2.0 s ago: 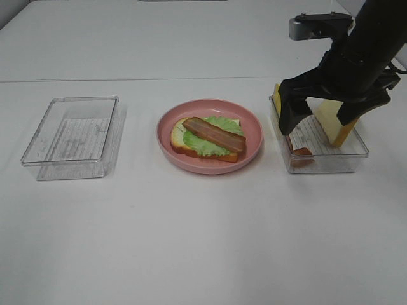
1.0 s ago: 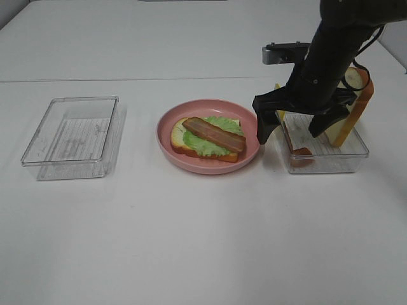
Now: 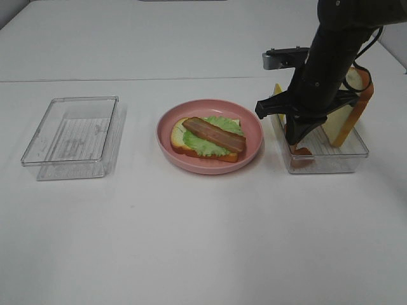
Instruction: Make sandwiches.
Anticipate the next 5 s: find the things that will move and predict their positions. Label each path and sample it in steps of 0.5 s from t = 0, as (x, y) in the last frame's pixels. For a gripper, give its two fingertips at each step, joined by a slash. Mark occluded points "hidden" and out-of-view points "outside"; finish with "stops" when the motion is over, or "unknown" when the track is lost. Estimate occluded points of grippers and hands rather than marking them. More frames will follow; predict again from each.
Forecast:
bacon strip: (298, 146) (301, 103) (256, 80) (193, 93) (182, 112) (201, 124) (203, 129) (209, 129) stops
black robot gripper: (291, 145)/(294, 143) (302, 96)/(305, 94) (263, 71)/(267, 69) (200, 85)/(203, 83) (193, 104)/(196, 101) (219, 113)/(222, 110) (223, 120)/(225, 116) (211, 114)/(253, 82) (227, 71)/(279, 36) (263, 63)/(318, 47) (267, 78)/(320, 67)

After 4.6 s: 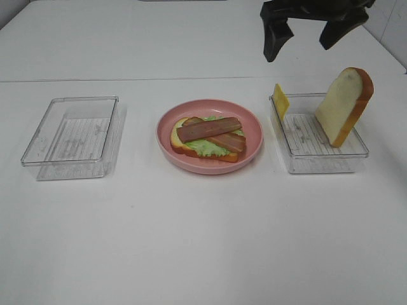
yellow cheese slice: (280, 108) (280, 108) (280, 108) (280, 108) (280, 108) (282, 106) (288, 87) (296, 55) (262, 60) (202, 88) (184, 112)
black robot gripper: (270, 62)/(326, 49) (266, 83)/(319, 71) (263, 104)/(312, 93) (255, 118)/(300, 109) (265, 119)/(290, 114) (284, 112)/(288, 110) (291, 93)/(295, 91) (300, 60)/(304, 57) (264, 66)/(268, 63) (205, 93)/(209, 91) (185, 115)/(188, 112)

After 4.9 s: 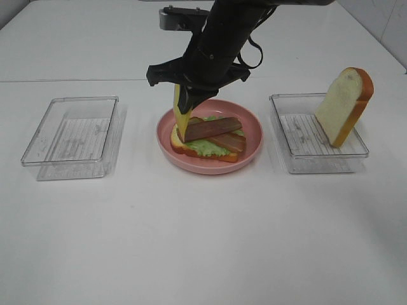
yellow cheese slice: (182, 111) (190, 119) (198, 127) (207, 132) stops
black robot gripper: (182, 114)/(186, 111) (196, 120)/(199, 116) (209, 125)/(213, 122) (205, 135)/(237, 115) (209, 120)/(253, 93) (223, 88)/(273, 59) (250, 56)/(306, 24) (308, 33)/(364, 11) (352, 31)/(406, 24) (343, 59)/(399, 56) (327, 97)/(379, 95)

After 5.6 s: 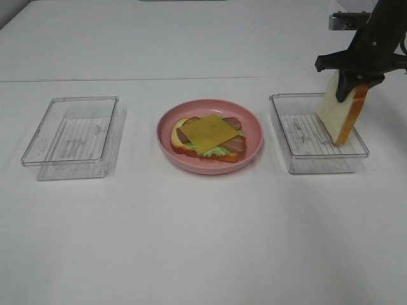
white bread slice: (343, 104) (328, 64) (259, 76) (190, 88) (197, 104) (203, 121) (206, 126) stops
black robot gripper: (340, 102)/(358, 96) (326, 62)/(347, 56) (258, 73)/(278, 66) (189, 85)/(209, 77) (194, 100)/(224, 92) (198, 115)/(239, 108) (214, 81)/(259, 67) (244, 38)/(295, 18) (302, 53)/(365, 27) outside outside

